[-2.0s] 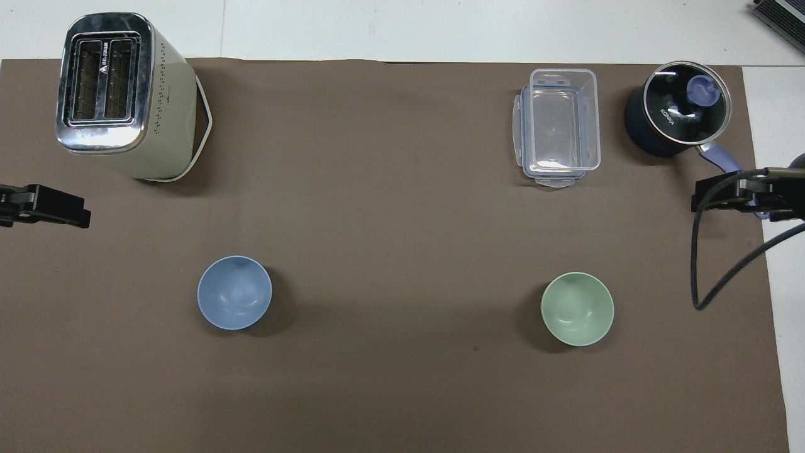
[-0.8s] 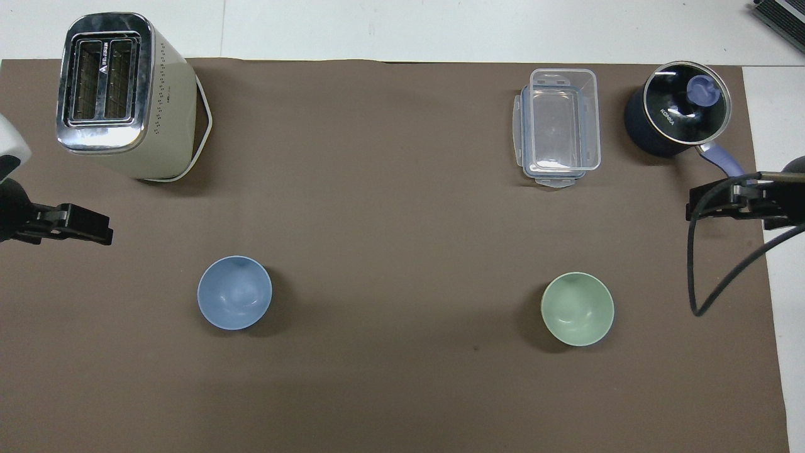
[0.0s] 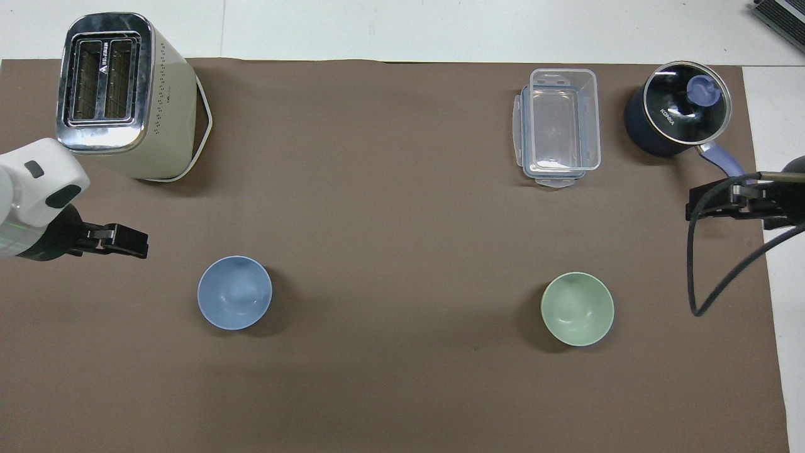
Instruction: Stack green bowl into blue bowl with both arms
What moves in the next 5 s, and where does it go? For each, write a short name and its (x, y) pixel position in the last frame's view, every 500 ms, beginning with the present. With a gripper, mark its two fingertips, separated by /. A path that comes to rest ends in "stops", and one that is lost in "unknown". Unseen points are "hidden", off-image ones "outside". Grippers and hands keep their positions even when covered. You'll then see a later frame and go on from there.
blue bowl: (234, 293) (234, 293) (234, 293) (234, 293) (238, 293) (246, 275) (231, 263) (225, 258) (255, 264) (313, 283) (374, 311)
robot's left gripper: (164, 255)/(104, 256) (197, 260)/(142, 261) (221, 268)/(172, 270) (232, 274)/(186, 276) (229, 279)/(204, 281) (217, 276)/(214, 276) (194, 264)/(191, 264) (177, 257)/(174, 257) (227, 267)/(224, 267) (303, 291)/(300, 291) (351, 317)/(348, 317)

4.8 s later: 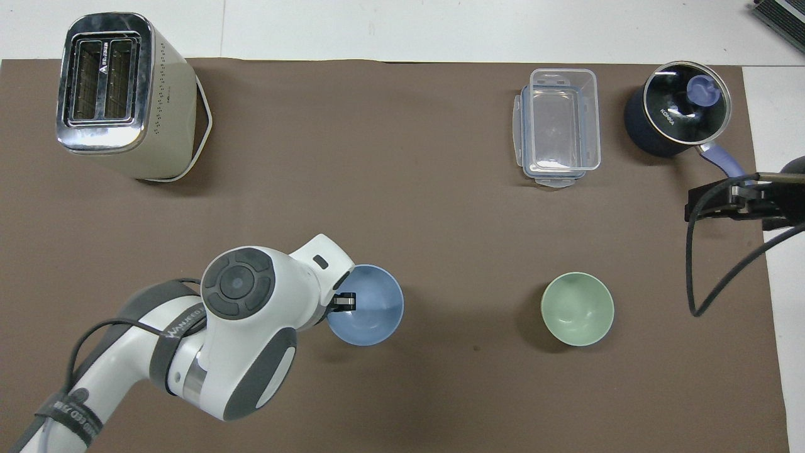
blue bowl: (364, 305) (390, 321) stops
robot's left gripper: (337, 309)/(334, 309) (360, 322)/(358, 323) (373, 306)/(340, 310) (312, 255)/(261, 264) (214, 212)/(159, 221) (116, 195)/(54, 200) (64, 202)/outside (57, 203)/outside (65, 203)/outside (50, 204)/outside (51, 204)/outside
robot's right gripper: (765, 220)/(690, 213) (765, 221)/(690, 213) (765, 221)/(690, 213) (765, 221)/(690, 213) (764, 223)/(690, 216) (764, 226)/(689, 218) (764, 227)/(689, 219) (759, 231)/(686, 223) (758, 233)/(685, 225) (735, 244)/(667, 237) (699, 272)/(641, 269)

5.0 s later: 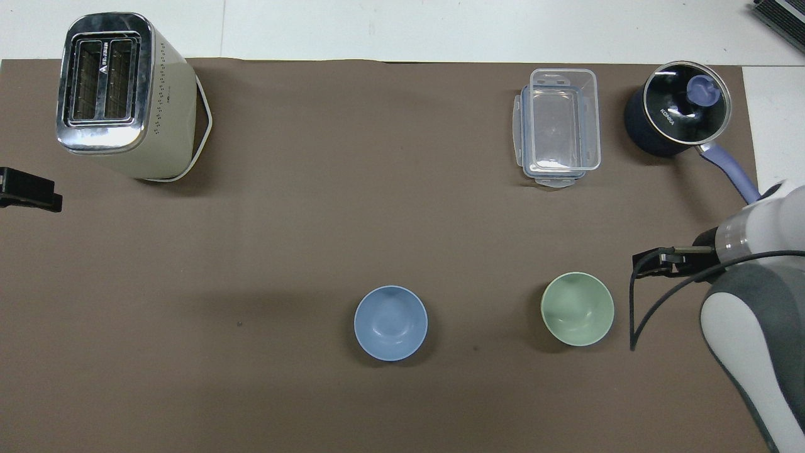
green bowl: (577, 308) (577, 308) (577, 308) (577, 308) (577, 308) (577, 308) (574, 305) (565, 301) (501, 313) (409, 326) (401, 325)
robot's right gripper: (697, 274)/(639, 271) (659, 296)/(610, 295) (642, 295)/(597, 298) (628, 300)/(586, 305) (620, 302)/(583, 307) (607, 303)/(594, 304) (599, 298)/(596, 298) (589, 298)/(588, 298) (497, 313)/(495, 313) (438, 327)/(436, 327) (437, 324)/(435, 324)

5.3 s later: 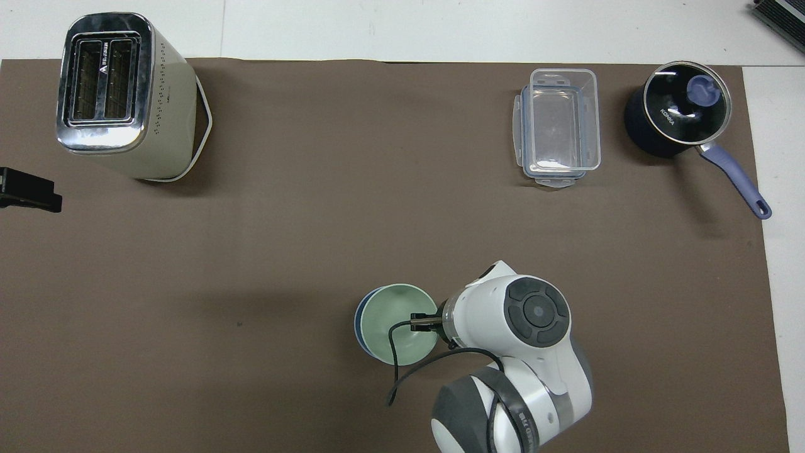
robot's right gripper: (437, 323)/(435, 323) (429, 323)/(427, 323) (433, 322)/(423, 322) (432, 319)/(419, 319) (426, 312)/(417, 312) (432, 308)/(428, 308) (433, 310)/(428, 310) (433, 311)/(427, 311) (434, 314)/(428, 313) (438, 311)/(430, 310) (536, 269)/(505, 268)

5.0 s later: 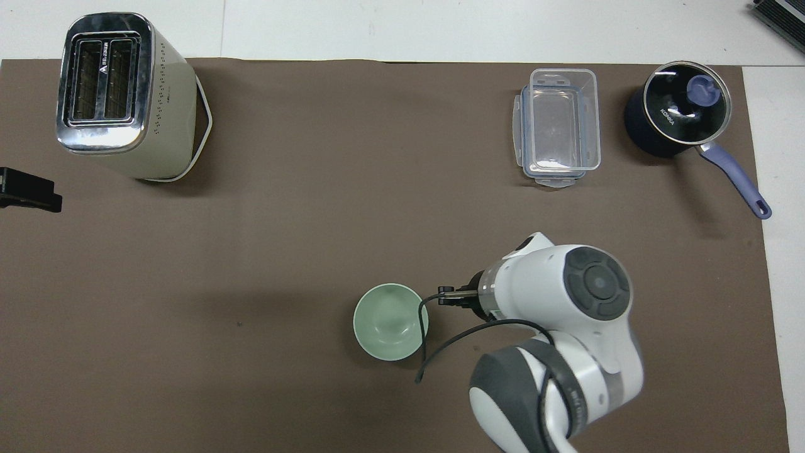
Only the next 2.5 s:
robot's right gripper: (544, 265)/(511, 264) (694, 211)/(636, 201) (786, 189)/(710, 178) (781, 193)/(705, 184) (780, 202)/(703, 196) (776, 211)/(699, 205)

